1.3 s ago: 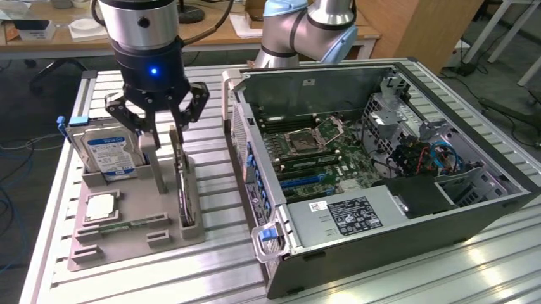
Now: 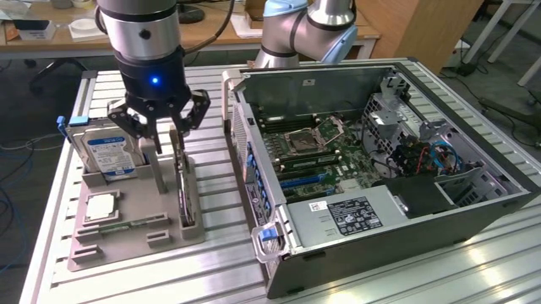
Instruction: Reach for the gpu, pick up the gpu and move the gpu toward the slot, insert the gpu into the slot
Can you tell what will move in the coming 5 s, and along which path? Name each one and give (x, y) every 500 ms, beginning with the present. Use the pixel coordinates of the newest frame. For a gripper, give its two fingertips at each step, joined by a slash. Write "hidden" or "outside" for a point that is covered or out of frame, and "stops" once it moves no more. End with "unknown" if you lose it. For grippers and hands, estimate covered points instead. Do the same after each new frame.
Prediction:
gripper: (181, 149)/(161, 153) (182, 152)/(162, 156) (182, 154)/(163, 158) (182, 156)/(163, 160) (183, 158)/(164, 162) (183, 159)/(164, 163) (183, 161)/(164, 165) (184, 163)/(165, 167) (184, 166)/(165, 170) stops

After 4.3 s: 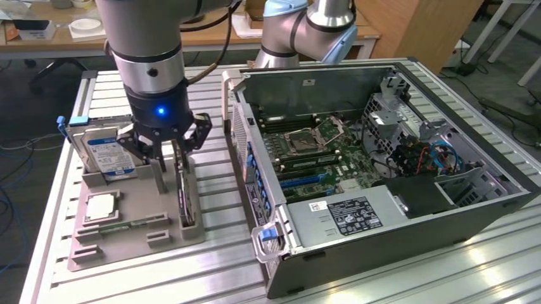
gripper: (184, 167)/(165, 171) (185, 168)/(166, 172) (186, 169)/(167, 173) (186, 171)/(168, 175) (186, 172)/(168, 176) (187, 173)/(168, 177) (187, 175)/(169, 179) (187, 176)/(169, 180) (187, 178)/(169, 182) stops

